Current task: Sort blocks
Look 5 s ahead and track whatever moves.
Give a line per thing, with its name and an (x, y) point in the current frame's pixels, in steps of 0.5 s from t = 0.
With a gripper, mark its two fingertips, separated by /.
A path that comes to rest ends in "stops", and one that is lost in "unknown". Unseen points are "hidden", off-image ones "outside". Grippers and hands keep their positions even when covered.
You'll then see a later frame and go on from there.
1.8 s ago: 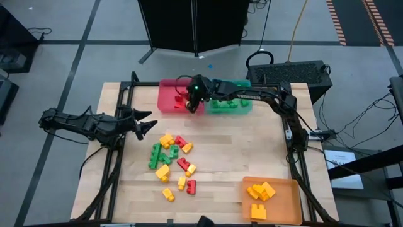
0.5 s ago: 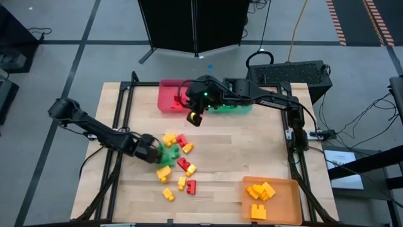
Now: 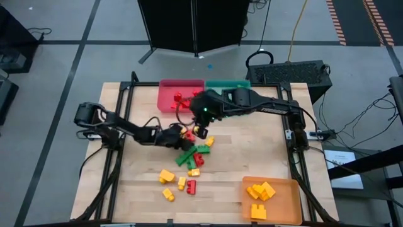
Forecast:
small green block: (203, 149) (201, 149) hidden hidden hidden (220, 96) stops
robot's left gripper: (191, 144)/(194, 145) (185, 128)/(186, 130) (161, 116)/(159, 118) (161, 117)/(159, 119) (161, 116)/(161, 119) (159, 116)/(161, 119) (159, 116)/(161, 119) (157, 119)/(159, 121) stops
robot's right gripper: (193, 118)/(194, 115) (208, 141)/(209, 138) (202, 156)/(203, 145) (205, 154)/(205, 149) (206, 120)/(208, 114) (217, 94)/(221, 90) (200, 113)/(205, 100) (188, 151)/(184, 137) (191, 157)/(187, 145) (190, 154)/(189, 150) (188, 148)/(187, 146)

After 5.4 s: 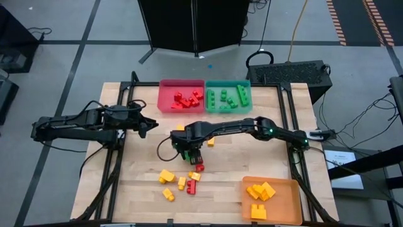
long green block: (184, 146) (185, 146) (185, 146) (183, 142) (183, 142) (199, 122) (213, 99) (221, 95) stops
robot's right gripper: (192, 153)/(191, 147) (192, 149)/(191, 139) (193, 147)/(192, 137) (187, 142)/(186, 132) (191, 143)/(190, 138) (199, 126)/(199, 121) (223, 88)/(226, 84) (221, 94)/(225, 89) (218, 104)/(222, 96) (188, 155)/(184, 146) (187, 158)/(180, 151)

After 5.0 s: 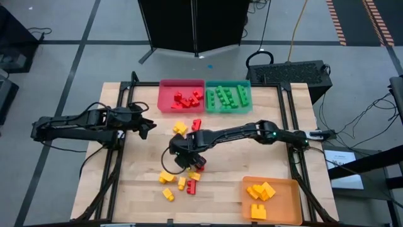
small yellow block: hidden hidden hidden (211, 140) (211, 140) (211, 140) (211, 140) hidden hidden hidden (220, 139)
robot's right gripper: (187, 158)/(180, 151) (186, 159)/(180, 153) (186, 147)/(186, 146) (202, 105)/(202, 105) (214, 91)/(215, 90) (203, 116)/(206, 109) (219, 146)/(220, 137) (211, 146)/(217, 139) (204, 139)/(212, 135) (205, 142)/(214, 138) (213, 140)/(221, 135)

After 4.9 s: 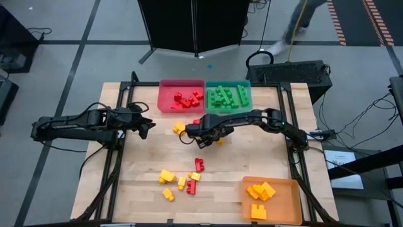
small yellow block: (219, 139) (224, 138) (225, 139) hidden hidden hidden hidden hidden (287, 199) stops
robot's right gripper: (213, 140)/(221, 135) (221, 137)/(229, 132) (220, 141)/(228, 137) (220, 142)/(223, 139) (228, 163)/(232, 159) (268, 200)/(273, 198) (266, 197)/(279, 193) (235, 195)/(248, 188) (194, 156)/(206, 149) (191, 168)/(203, 162) (198, 166)/(203, 164)

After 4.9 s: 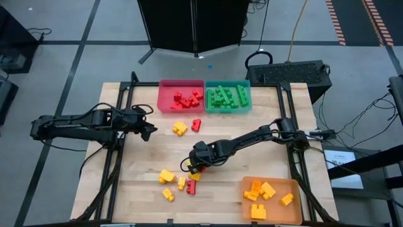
red block: (196, 125) hidden hidden (196, 125) (196, 125) (196, 126) (194, 121) (192, 114) (192, 106) (194, 102) (196, 104)
red block: (200, 165) (196, 144) (191, 116) (188, 100) (188, 102) (188, 102) hidden hidden hidden hidden hidden
robot's right gripper: (198, 167)/(203, 164) (191, 144)/(195, 140) (189, 91)/(193, 89) (183, 97)/(194, 90) (193, 126)/(198, 113) (195, 130)/(201, 119) (196, 131)/(201, 122) (196, 131)/(202, 122) (185, 99)/(194, 93) (182, 98)/(191, 90) (183, 123)/(189, 112)

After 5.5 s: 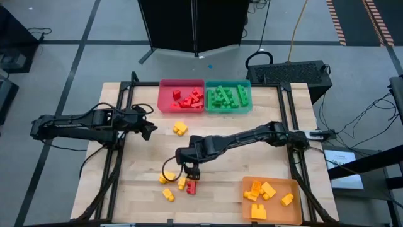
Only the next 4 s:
small yellow block: hidden hidden (194, 180) hidden hidden (263, 201) stops
robot's right gripper: (188, 169)/(190, 153) (194, 179)/(197, 165) (192, 173)/(196, 162) (199, 167)/(201, 162) (255, 190)/(258, 185) (264, 205)/(274, 194) (202, 157)/(210, 146) (172, 136)/(178, 126) (171, 132)/(178, 123)

